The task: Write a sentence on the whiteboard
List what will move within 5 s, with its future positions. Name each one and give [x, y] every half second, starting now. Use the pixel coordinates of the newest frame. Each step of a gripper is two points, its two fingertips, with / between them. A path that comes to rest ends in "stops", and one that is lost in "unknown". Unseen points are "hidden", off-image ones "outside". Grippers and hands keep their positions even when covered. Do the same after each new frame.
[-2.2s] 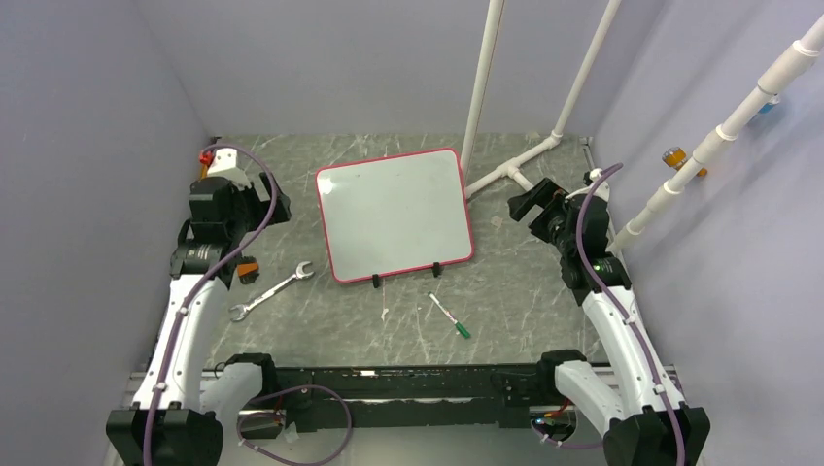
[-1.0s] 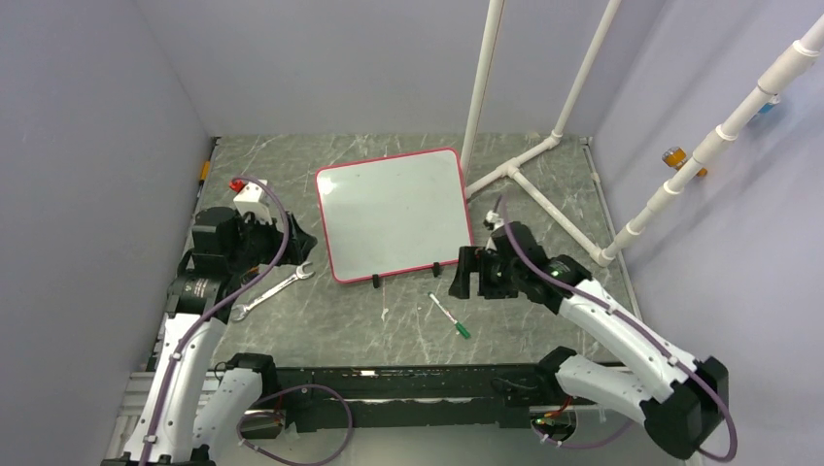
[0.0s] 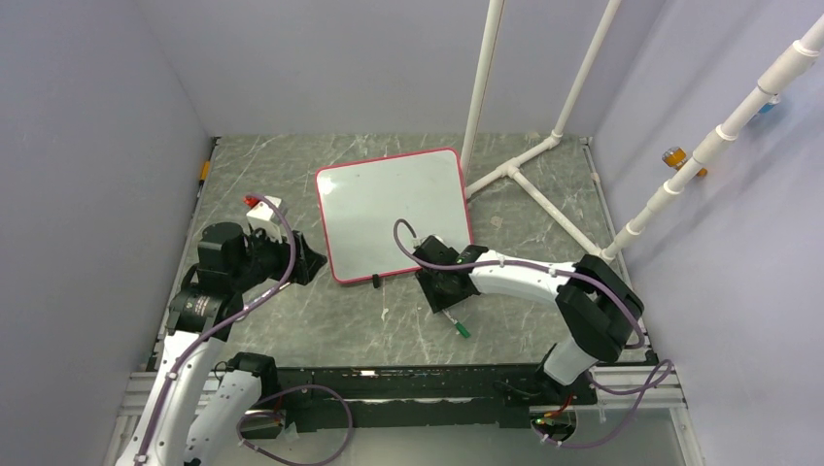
white marker: [445, 312] [444, 313] [427, 289] [420, 258] [423, 230] [427, 216] [427, 210] [425, 206] stops
green marker cap: [462, 331] [456, 333] [430, 315] [412, 282] [404, 249] [402, 230] [402, 224] [401, 219] [400, 218] stops
robot's left gripper: [300, 250]/[325, 257] [301, 249]/[327, 258] [317, 250]/[339, 263] [333, 239]/[348, 252] [362, 229]/[372, 243] [385, 219]/[395, 232] [394, 217]/[404, 227] [399, 216]/[407, 223] [401, 213]/[407, 219] [406, 215]/[406, 215] [401, 207]/[402, 207]
robot's right gripper: [435, 308]/[448, 301] [437, 305]/[438, 305] [421, 277]/[423, 277] [436, 235]/[437, 236] [435, 222]/[436, 223] [438, 207]/[438, 208] [437, 204]/[437, 205] [435, 199]/[436, 200] [435, 200]/[435, 201] [435, 199]/[435, 200] [452, 189]/[463, 215]

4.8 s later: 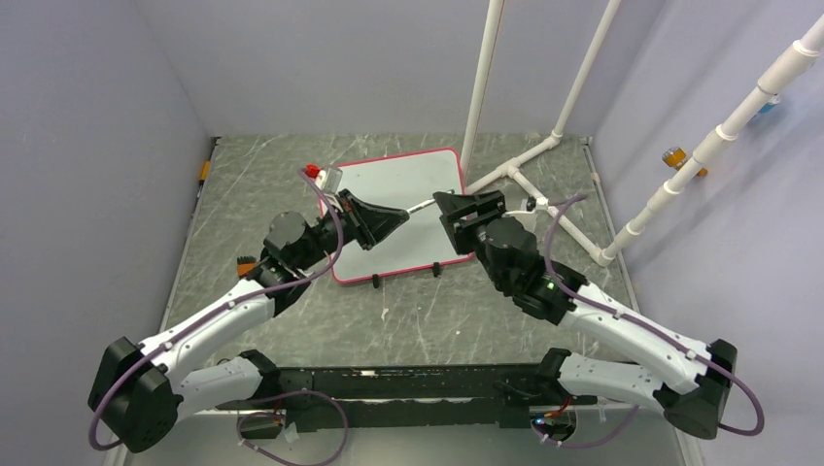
white marker: [426, 203] [413, 202] [412, 224] [416, 225] [421, 225] stops
green marker cap: [400, 214] [389, 211] [383, 229] [387, 229] [393, 227] stops
robot's left gripper: [405, 213]/[406, 213] [395, 210]/[396, 211] [387, 228]/[387, 229] [394, 234]/[394, 235] [399, 227]/[399, 228] stops
robot's right gripper: [439, 193]/[444, 213] [461, 188]/[480, 203] [438, 205]/[455, 202] [434, 219]/[437, 207] [430, 214]/[429, 210] [427, 215]/[426, 213] [424, 218]/[423, 216] [420, 218]/[420, 217] stops

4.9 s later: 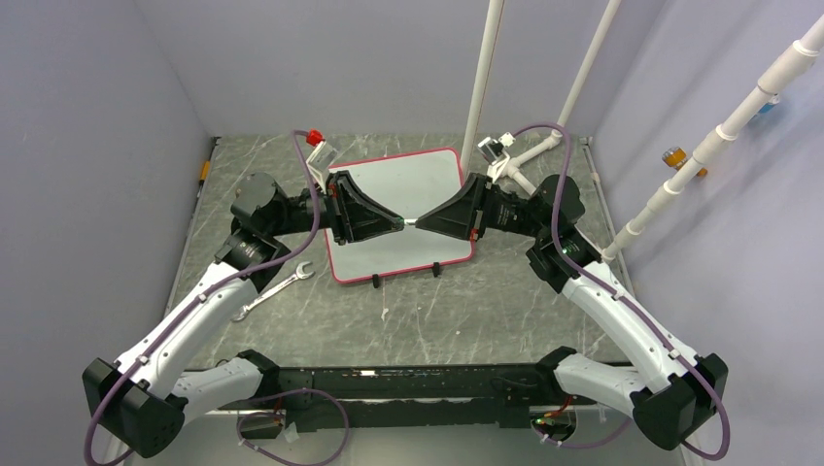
white marker: [426, 221] [426, 222] [425, 227] [427, 233] [440, 237] [453, 240] [469, 242] [471, 243] [474, 244] [473, 247] [470, 250]
green marker cap: [397, 221] [397, 222] [392, 226] [377, 229] [367, 252] [375, 294] [388, 314] [391, 319] [394, 324] stops
robot's left gripper: [402, 223]/[402, 224] [403, 223]/[403, 224] [403, 230]/[403, 231] [376, 220]/[377, 220] [366, 246]/[366, 246] [383, 300]/[384, 300] [394, 312]/[395, 313] [390, 314]/[400, 317] [378, 274]/[398, 284] [362, 178]/[381, 186] [374, 148]/[387, 148]
robot's right gripper: [416, 222]/[416, 221] [416, 222]/[416, 221] [421, 230]/[421, 229] [433, 232]/[433, 231] [440, 238]/[442, 237] [456, 238]/[458, 238] [466, 240]/[469, 241] [470, 243]/[473, 244] [472, 243]/[475, 243] [472, 243]/[475, 243] [467, 250]/[470, 250]

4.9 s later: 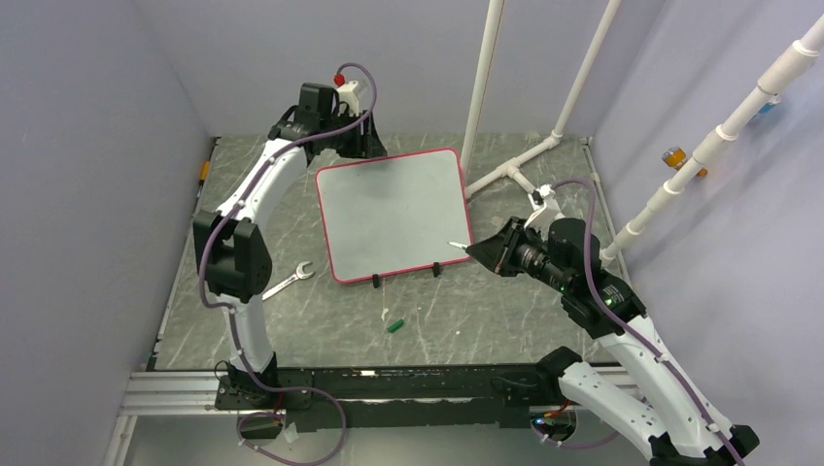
green marker cap: [395, 326] [395, 326] [395, 326] [395, 326] [395, 326] [395, 326] [395, 326] [395, 326] [398, 330] [407, 340] [409, 342]
red-framed whiteboard: [394, 215] [394, 217] [395, 226] [402, 243] [403, 245] [403, 245] [403, 245] [403, 246] [405, 251] [404, 256] [404, 257]
robot's left gripper: [372, 152]/[387, 153] [384, 149]/[392, 147] [389, 164]/[395, 163] [399, 181]/[406, 181] [382, 171]/[396, 172] [382, 181]/[389, 184] [382, 190]/[386, 192] [381, 198]/[383, 199] [383, 203]/[383, 203] [381, 212]/[381, 213] [383, 214]/[384, 216]

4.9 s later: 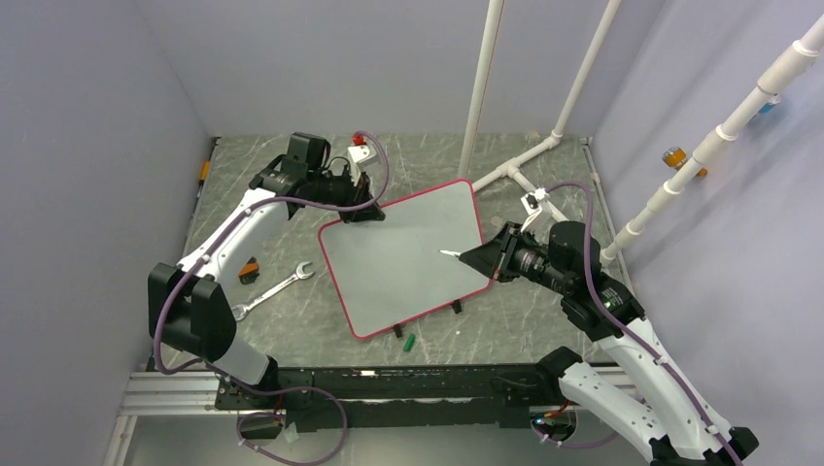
white marker: [463, 256] [428, 266] [397, 269] [373, 264] [358, 257] [358, 256] [360, 265] [364, 274] [365, 276] [363, 272] [365, 265]
robot's right gripper: [462, 256]/[464, 256] [449, 259]/[452, 258] [383, 265]/[386, 263] [353, 260]/[356, 258] [351, 253]/[355, 252] [351, 253]/[355, 251] [354, 259]/[358, 257] [361, 270]/[365, 269] [360, 280]/[364, 278] [357, 267]/[361, 266] [357, 263]/[361, 261]

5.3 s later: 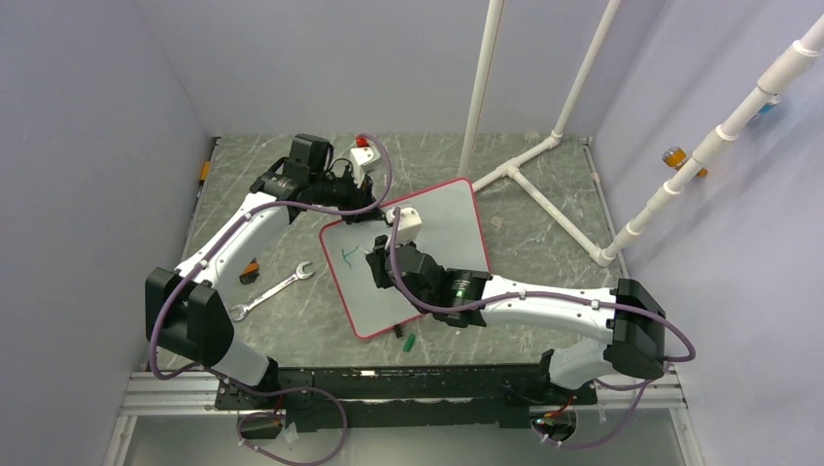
white marker: [373, 255] [370, 255] [372, 254] [379, 262] [385, 264] [398, 257] [404, 255] [400, 254] [391, 252] [386, 252] [385, 255]
robot's right gripper: [369, 255]/[372, 254] [363, 254]/[367, 252] [365, 248]/[369, 247] [374, 255]/[378, 254] [380, 264]/[384, 262] [393, 259]/[397, 257] [404, 252]/[408, 251] [394, 251]/[397, 249] [387, 250]/[391, 248] [378, 248]/[382, 246] [382, 254]/[385, 252]

